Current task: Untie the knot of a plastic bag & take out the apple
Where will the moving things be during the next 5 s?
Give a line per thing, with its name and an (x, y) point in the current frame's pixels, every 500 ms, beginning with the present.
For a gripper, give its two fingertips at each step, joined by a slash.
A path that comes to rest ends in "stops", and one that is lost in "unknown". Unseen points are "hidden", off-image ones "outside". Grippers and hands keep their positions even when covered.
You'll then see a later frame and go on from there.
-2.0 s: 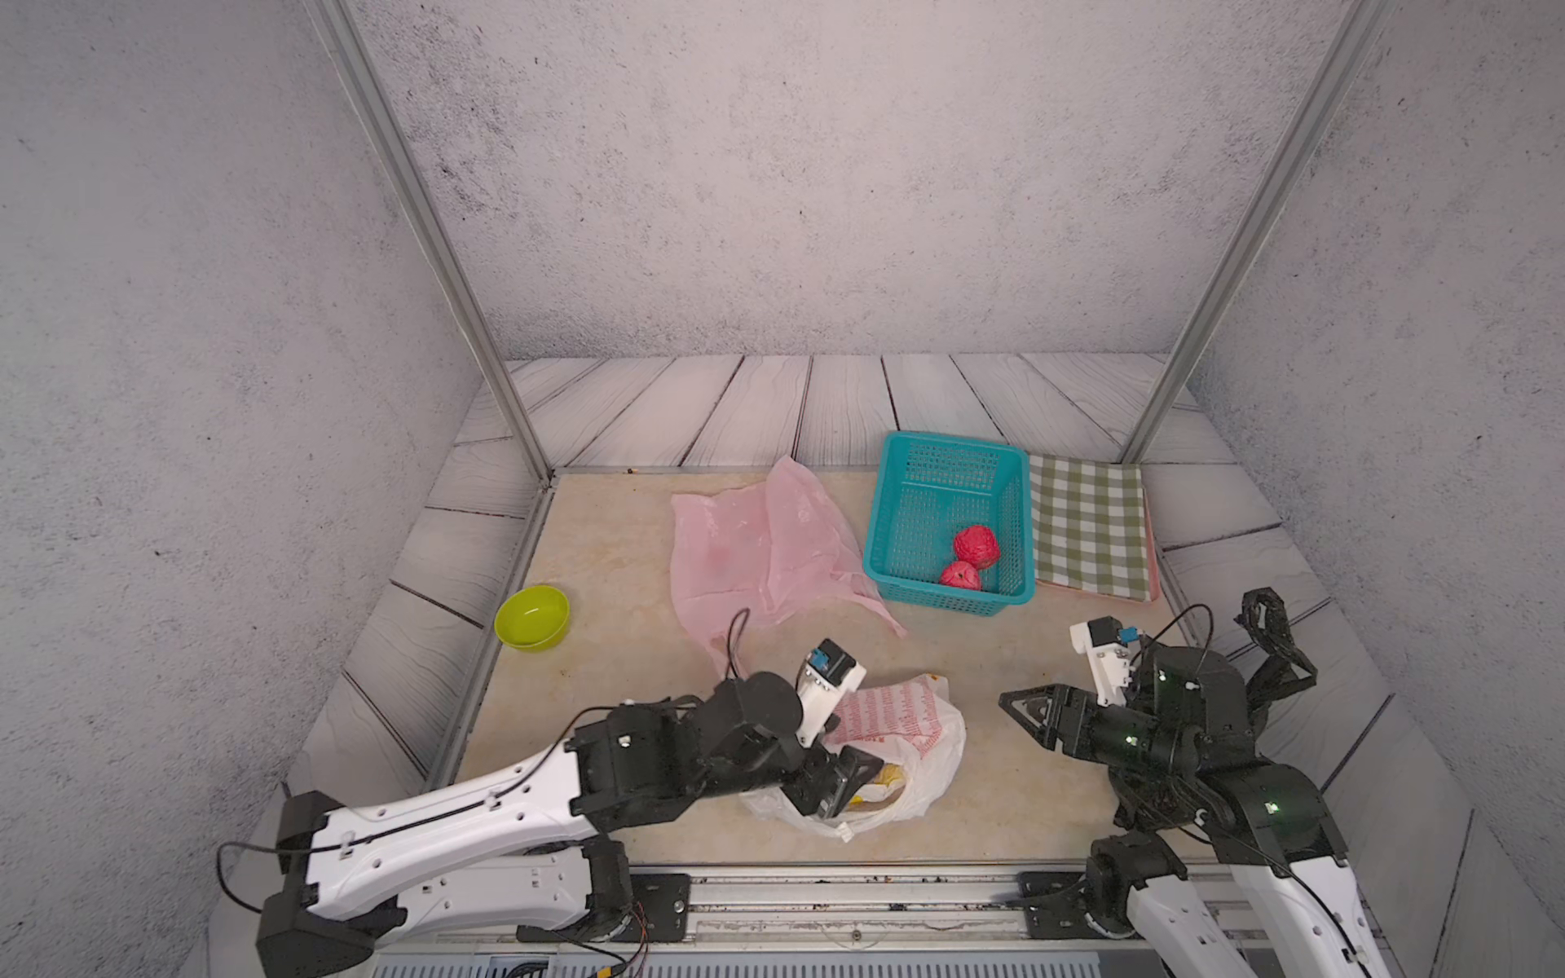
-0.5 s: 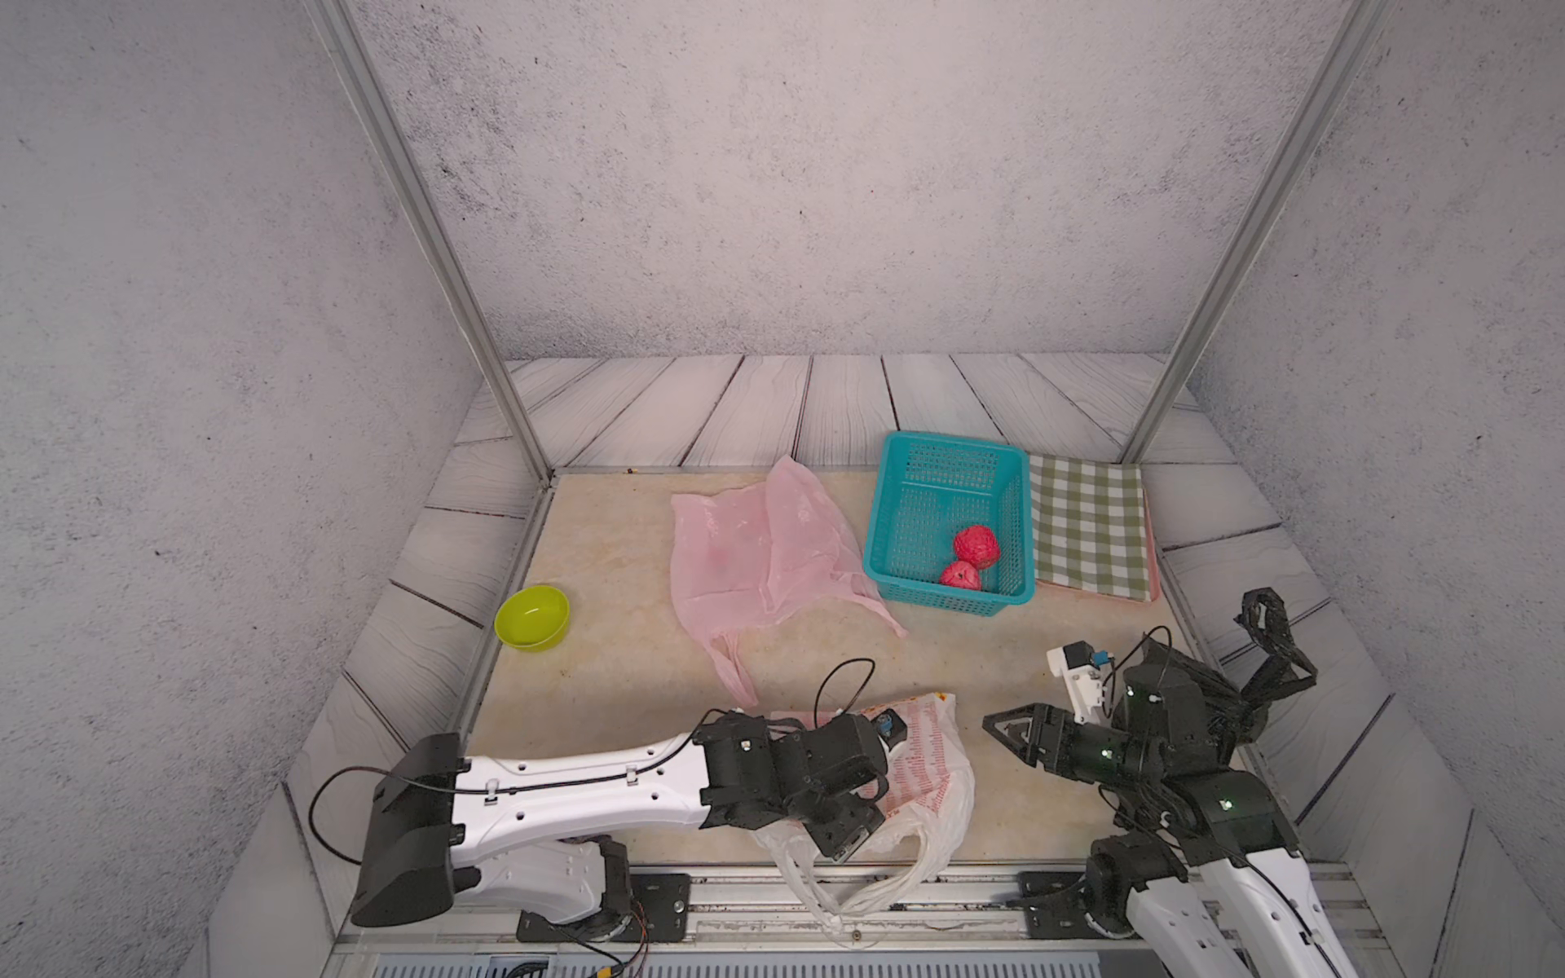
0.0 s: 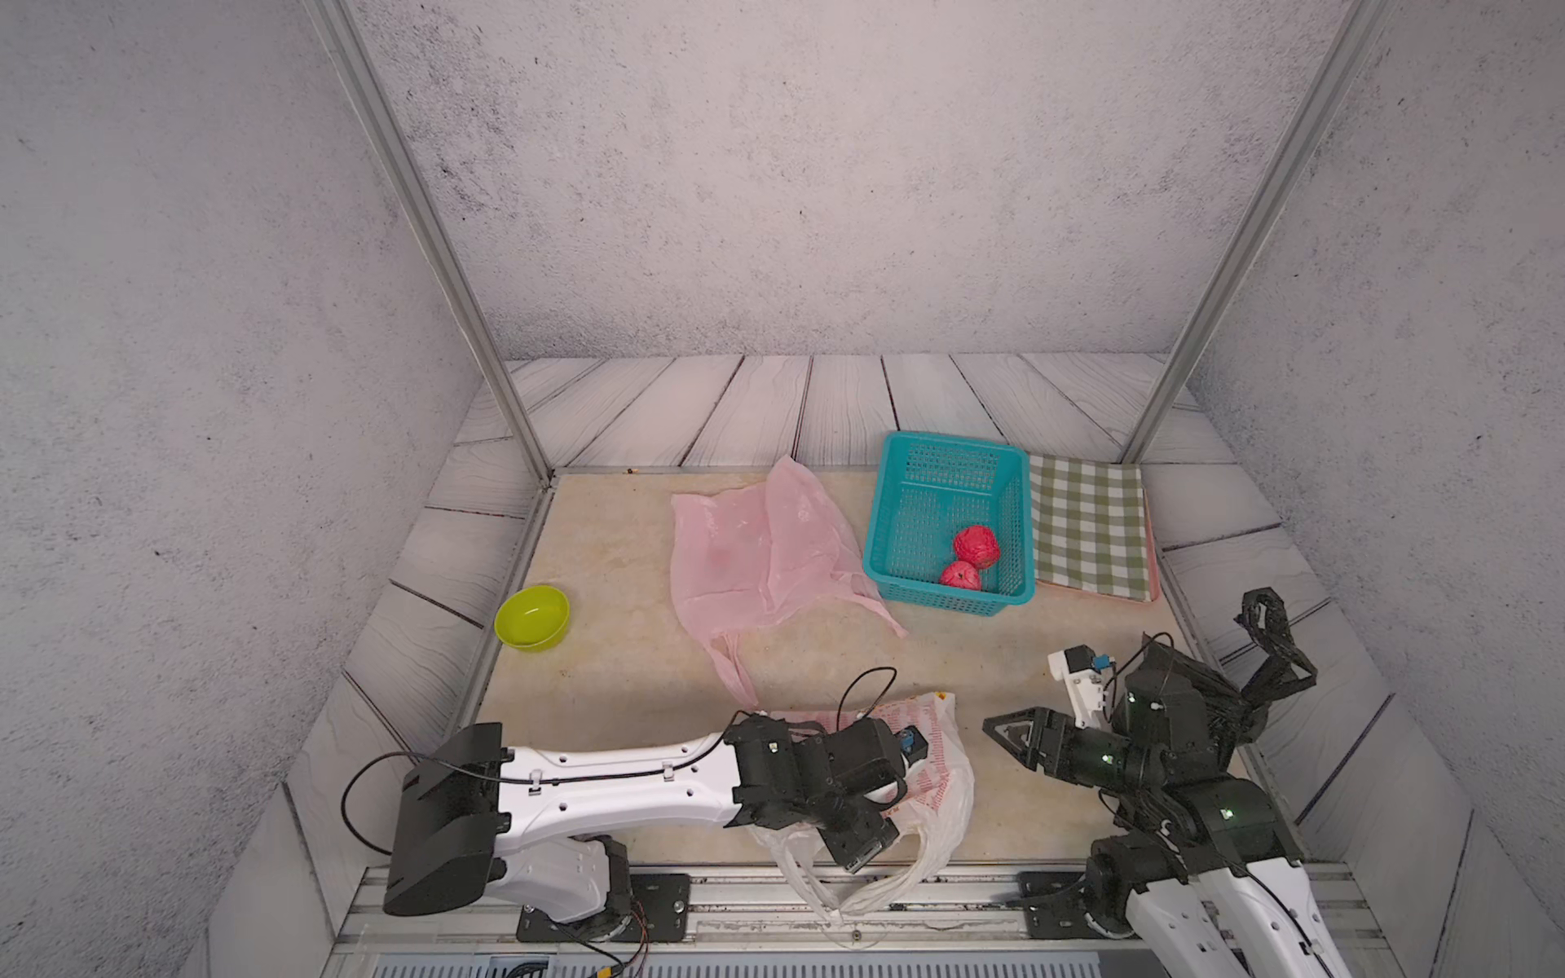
white plastic bag with red print: (868, 792) (846, 742) (816, 686) (830, 708) (855, 732) (858, 730) (837, 707) (838, 711) (840, 714) (838, 731) (836, 762)
robot's left gripper: (858, 799)/(888, 846) (869, 768)/(870, 770) (787, 580)/(789, 581) (858, 741)/(859, 743) (920, 726)/(921, 727) (909, 707)/(911, 708) (886, 678)/(888, 679) (889, 684)/(890, 685) (881, 683)/(883, 684) (874, 695)/(876, 696) (904, 801)/(904, 802)
robot's right gripper: (984, 725)/(1007, 734) (985, 725)/(1007, 734) (985, 719)/(1006, 729) (988, 720)/(1009, 728) (1009, 712)/(1010, 712) (929, 754)/(930, 754) (897, 740)/(897, 740) (874, 723)/(875, 723) (873, 735)/(874, 735) (977, 715)/(983, 715) (972, 674)/(979, 674)

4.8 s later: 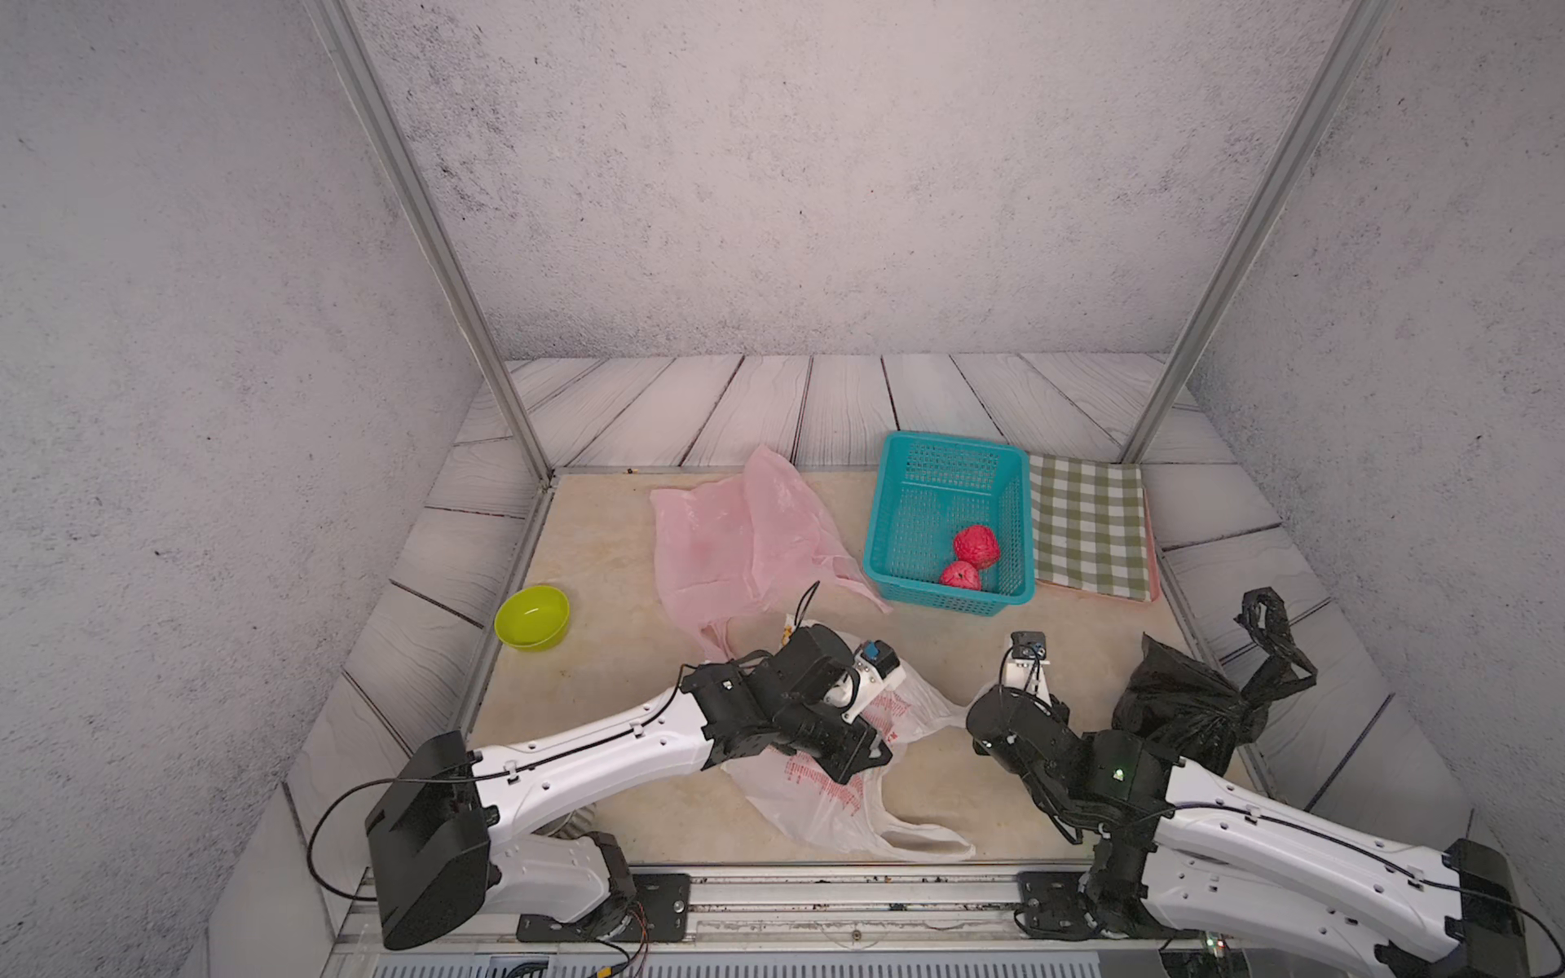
white plastic bag with red print: (834, 753) (839, 775) (834, 759) (824, 746) (823, 746) (818, 738) (813, 687) (824, 687) (875, 697) stops
robot's left gripper: (889, 758)/(890, 759) (902, 807)/(903, 808) (873, 723)/(874, 724) (878, 713)/(880, 714) (880, 715)/(881, 716) (862, 694)/(863, 695) (849, 590)/(850, 591) (820, 629)/(860, 659) (805, 745)/(860, 780) (842, 706)/(913, 729) (859, 720)/(885, 729)
robot's right gripper: (991, 689)/(997, 689) (916, 685)/(923, 683) (968, 698)/(978, 694) (896, 743)/(897, 743) (881, 736)/(882, 736) (865, 755)/(866, 755) (865, 755)/(866, 755) (925, 706)/(940, 704) (923, 739)/(978, 715) (951, 720)/(1005, 704) (961, 734)/(1010, 717)

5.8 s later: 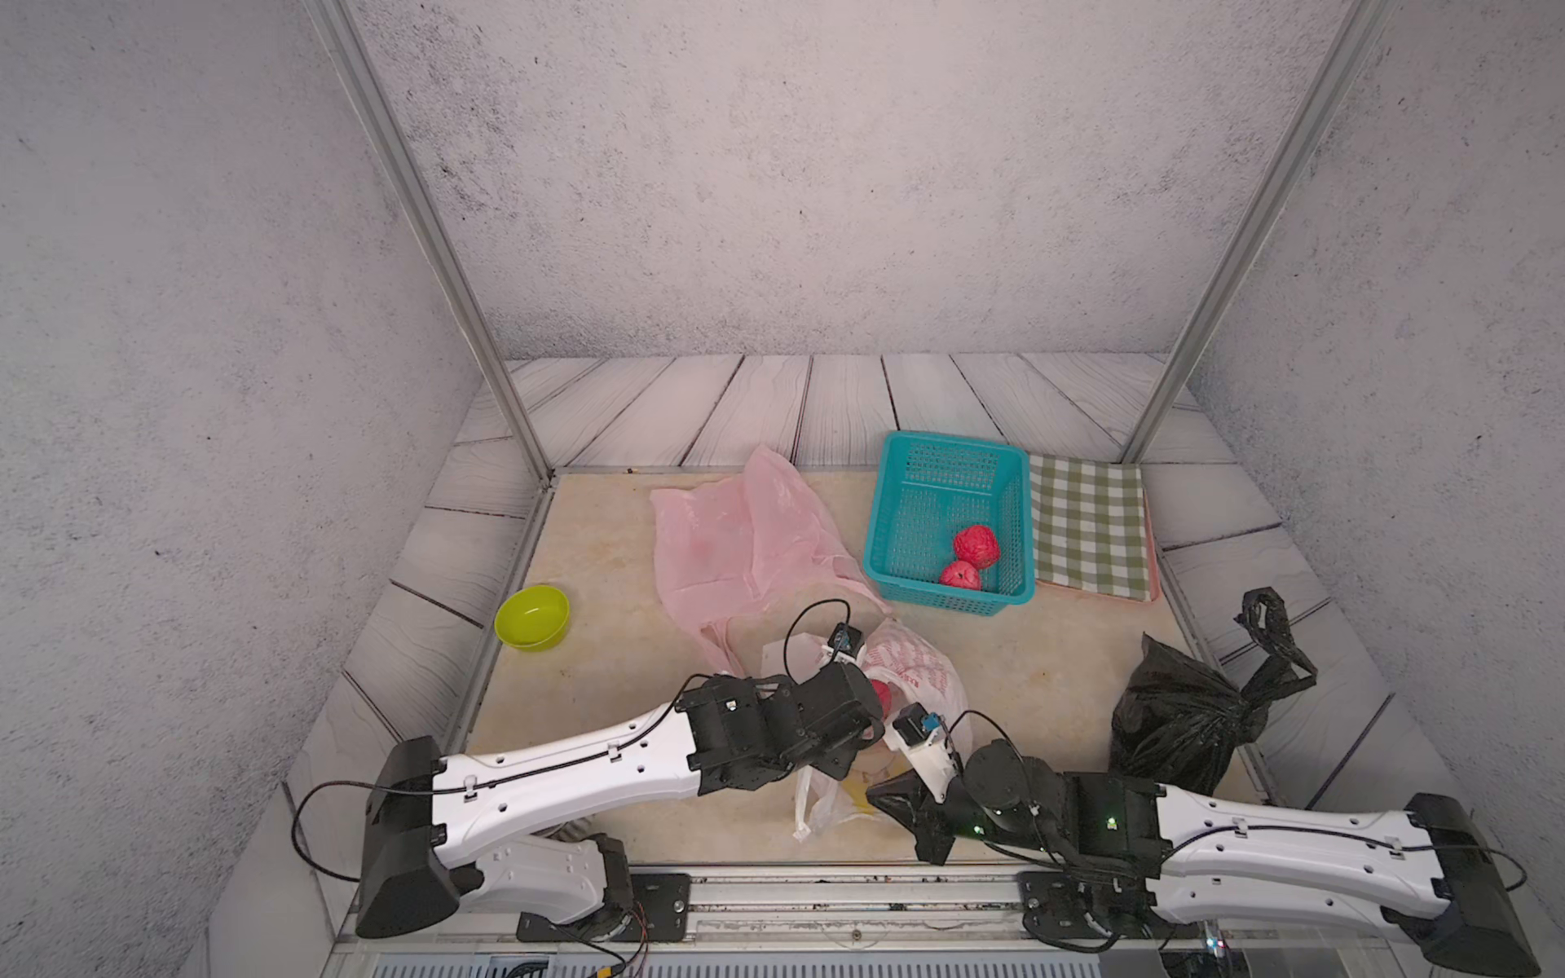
white plastic bag with red print: (873, 709) (873, 718) (859, 723) (839, 720) (831, 716) (835, 713) (862, 706) (903, 686) (851, 662) (829, 700) (829, 706)
red apple: (875, 699) (846, 745) (818, 754) (793, 756) (797, 746) (802, 753) (836, 778) (908, 749) (932, 678) (979, 573) (957, 529)
red apple: hidden hidden hidden hidden hidden hidden hidden hidden (838, 706) (796, 686) (790, 694)
robot's left gripper: (838, 718)/(840, 719) (819, 723)/(821, 724) (784, 773)/(785, 774) (768, 783)/(769, 783) (775, 781)/(777, 782) (772, 774)/(774, 775) (797, 759)/(798, 760) (833, 731)/(834, 731) (781, 669)/(782, 670) (758, 662)/(760, 663) (760, 661)/(762, 662)
robot's right gripper: (868, 795)/(869, 794) (844, 764)/(846, 763) (795, 768)/(841, 733) (775, 774)/(821, 738) (763, 756)/(800, 732) (780, 763)/(816, 737) (812, 811)/(841, 774) (904, 768)/(936, 729) (888, 730)/(922, 691) (979, 554)/(1031, 547) (933, 508)/(972, 512)

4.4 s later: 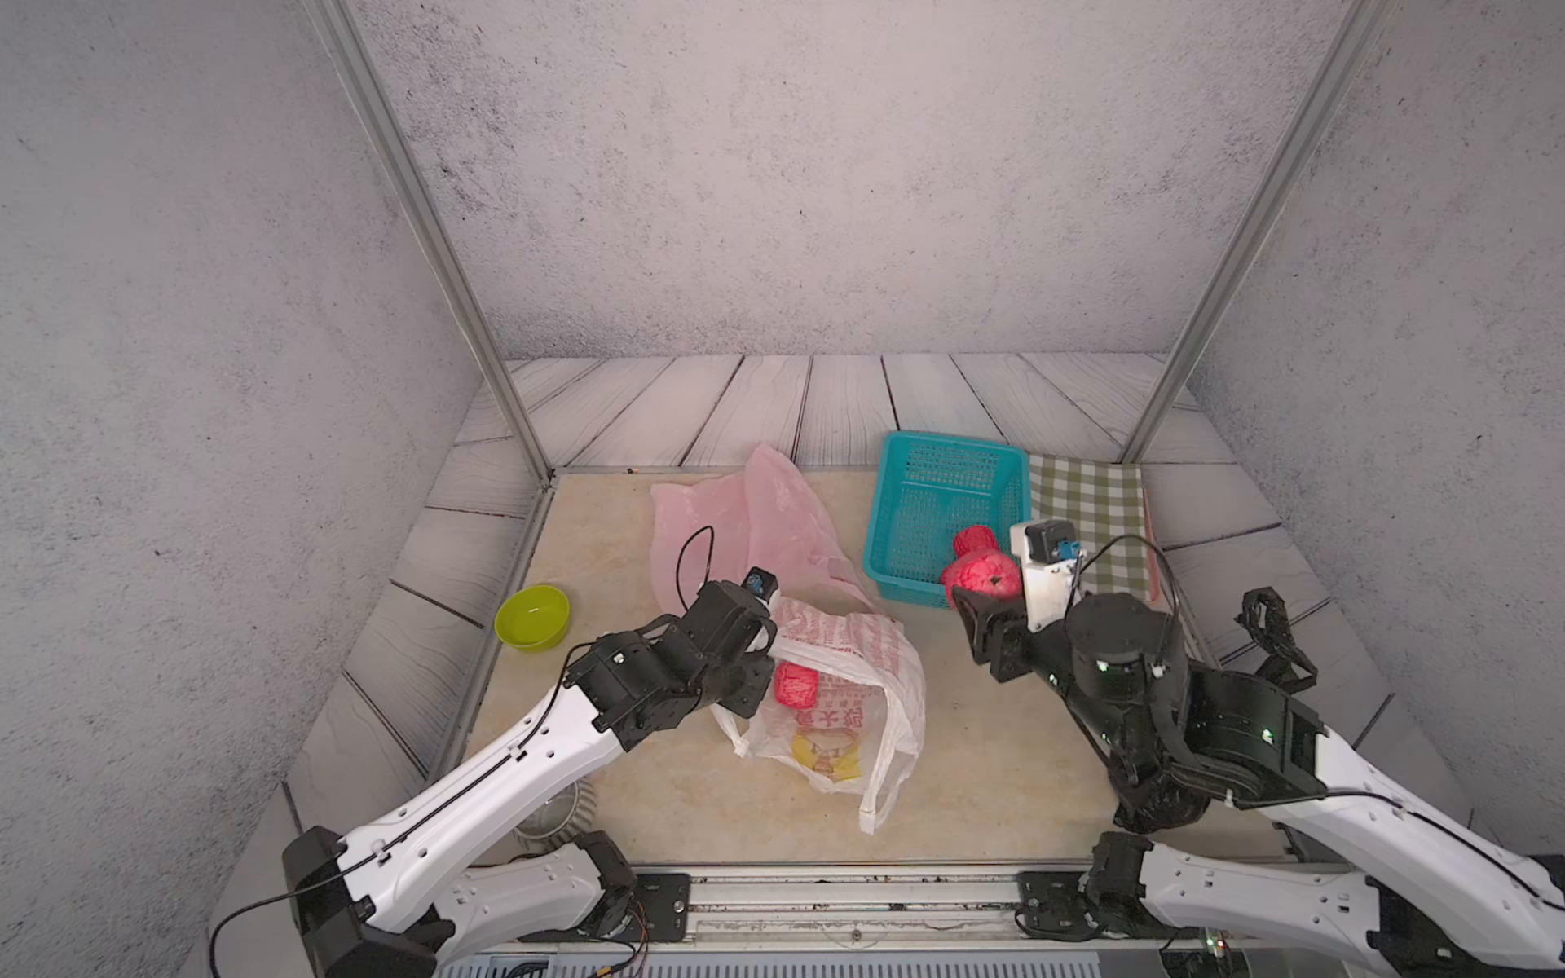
white plastic bag with red print: (829, 699) (829, 705) (829, 703) (828, 701) (826, 699) (824, 699) (829, 709) (843, 723) (841, 745) (837, 732) (839, 718)
red apple: (983, 582) (962, 537) (931, 530) (922, 537) stops
robot's left gripper: (752, 661)/(754, 662) (759, 660)/(760, 661) (761, 665)/(762, 666) (754, 662)/(755, 663) (751, 662)/(753, 662) (748, 659)/(750, 660) (760, 683)/(761, 684) (772, 702)/(809, 723) (857, 700)/(875, 748) (883, 713)/(889, 770) (869, 672)/(870, 674)
robot's right gripper: (956, 589)/(1007, 574) (941, 505)/(982, 508) (910, 511)/(944, 514) (906, 519)/(940, 522) (899, 519)/(948, 523) (912, 516)/(966, 520) (906, 589)/(960, 584) (933, 641)/(983, 630) (959, 675)/(1009, 661) (964, 687)/(1014, 673) (965, 687)/(1014, 674)

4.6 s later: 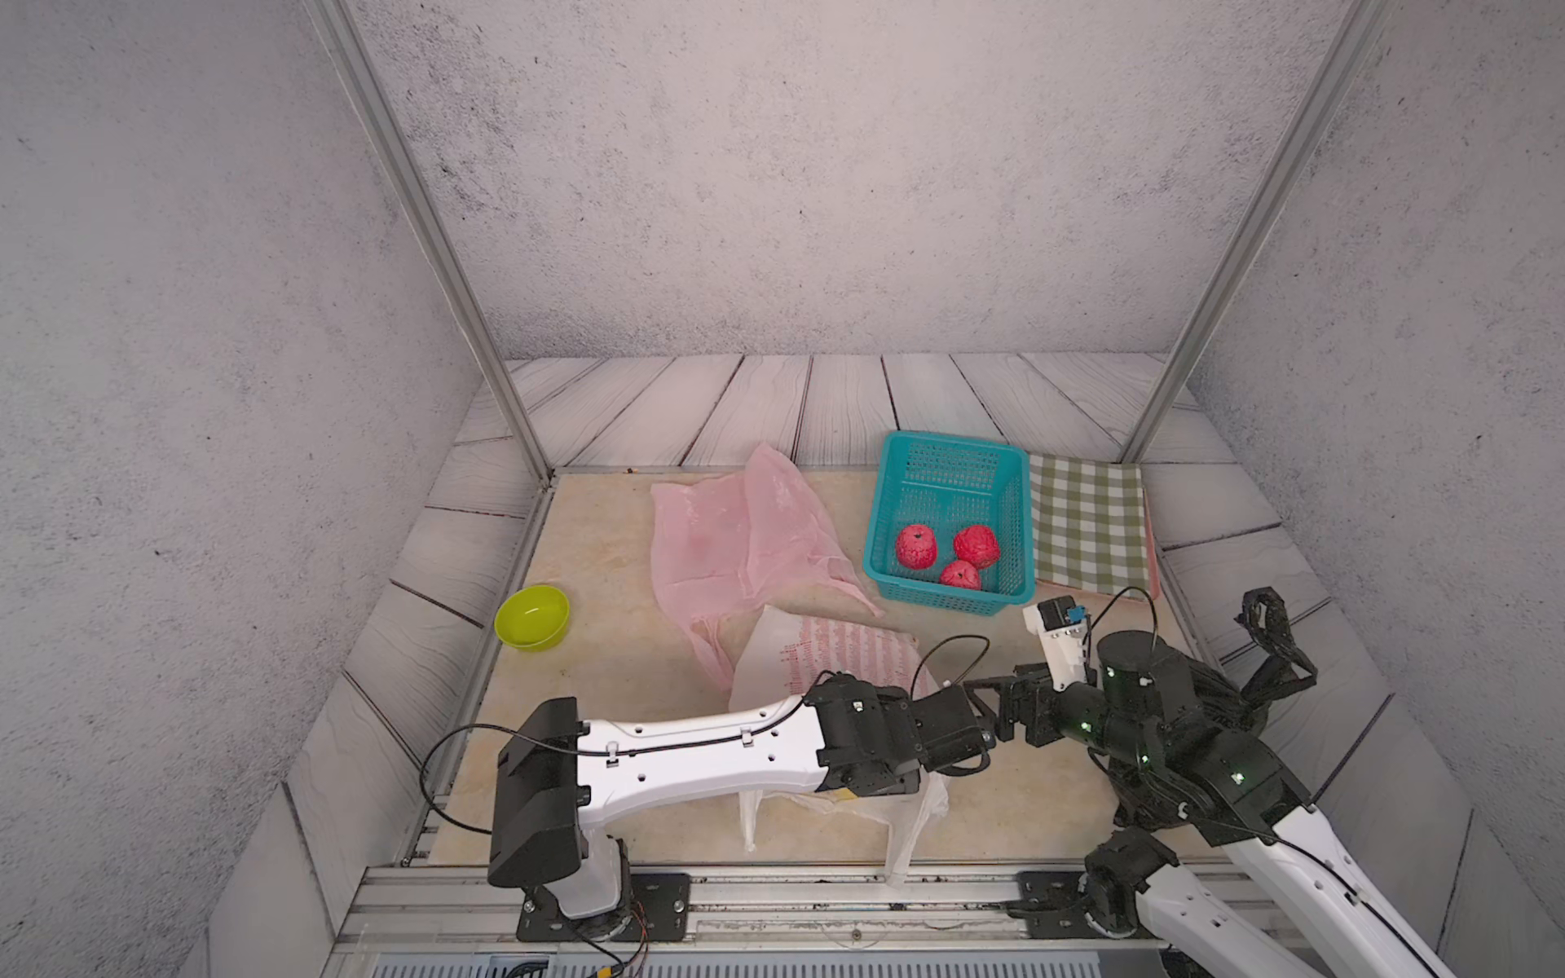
white plastic bag with red print: (839, 731) (839, 715) (839, 698) (835, 695) (832, 694) (829, 691) (832, 687) stops
robot's left gripper: (886, 710)/(892, 756) (854, 652)/(855, 654) (869, 643)/(870, 645) (895, 656)/(896, 657) (890, 646)/(891, 648) (881, 635)/(882, 636) (880, 619)/(881, 620) (876, 623)/(878, 624) (873, 627)/(874, 629) (872, 653)/(874, 654) (866, 650)/(867, 651)
robot's right gripper: (964, 687)/(1014, 673) (966, 688)/(1015, 674) (963, 709)/(994, 684) (915, 748)/(944, 711) (847, 765)/(880, 718) (808, 748)/(845, 704) (810, 723)/(856, 687) (863, 702)/(910, 669) (838, 715)/(841, 712) (859, 703)/(860, 702) (822, 711)/(846, 694)

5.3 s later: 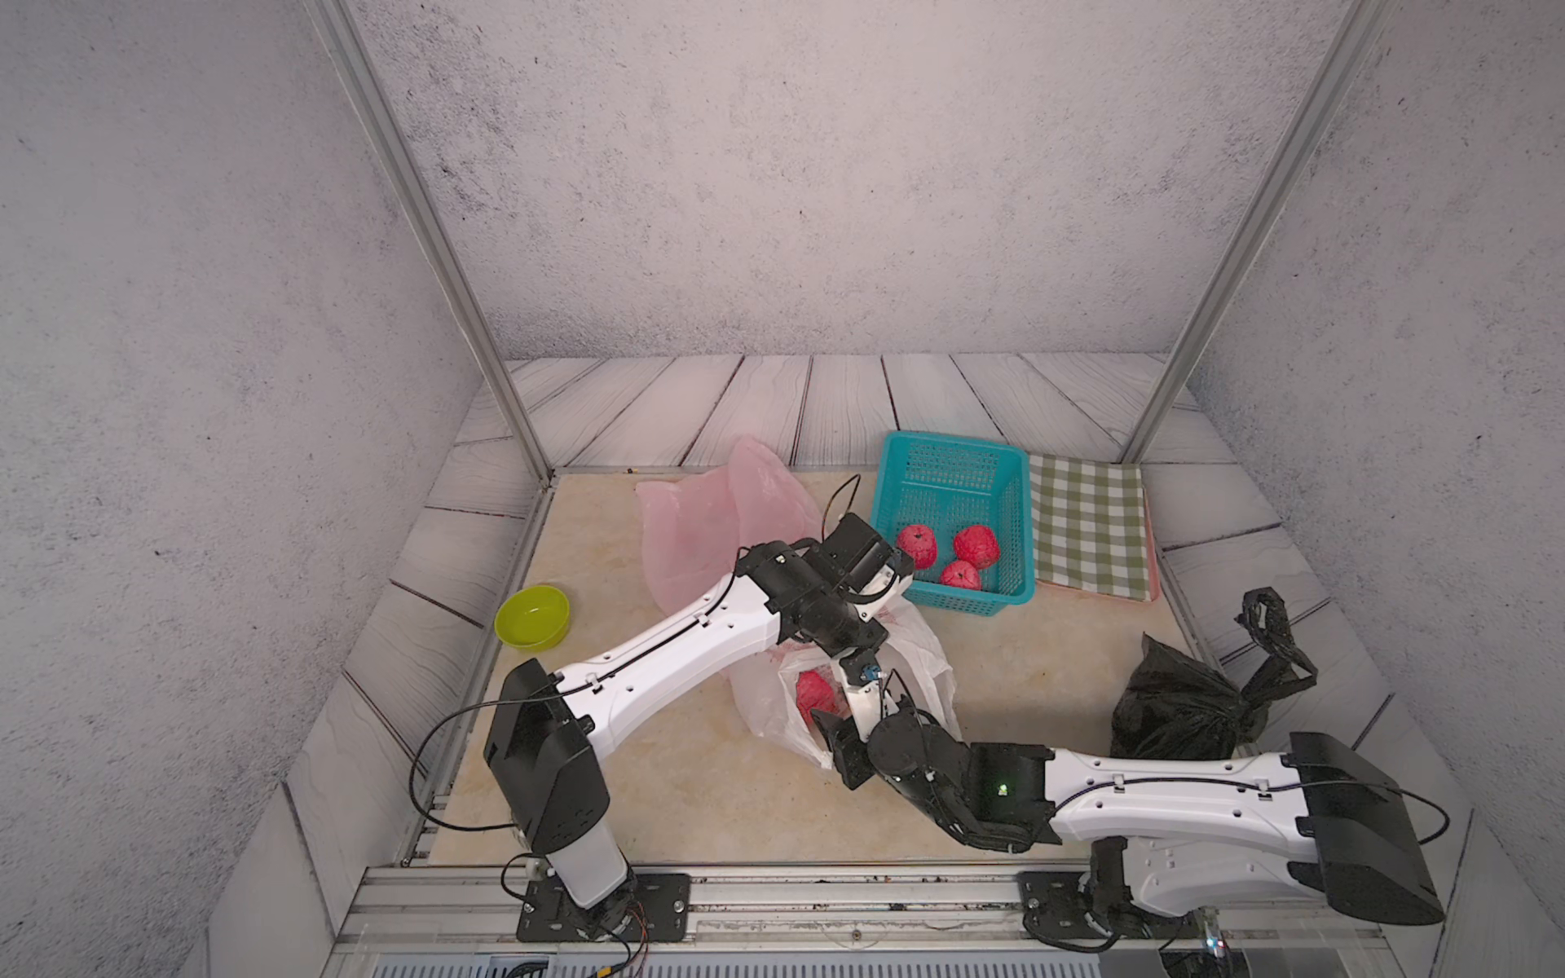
robot's right gripper: (813, 710)/(840, 693) (812, 716)/(838, 700) (845, 730)/(871, 715) (825, 722)/(854, 705) (812, 724)/(844, 705) (795, 717)/(834, 694) (775, 711)/(822, 684) (763, 696)/(811, 670) (775, 672)/(833, 652) (770, 667)/(825, 652) (778, 668)/(816, 657)

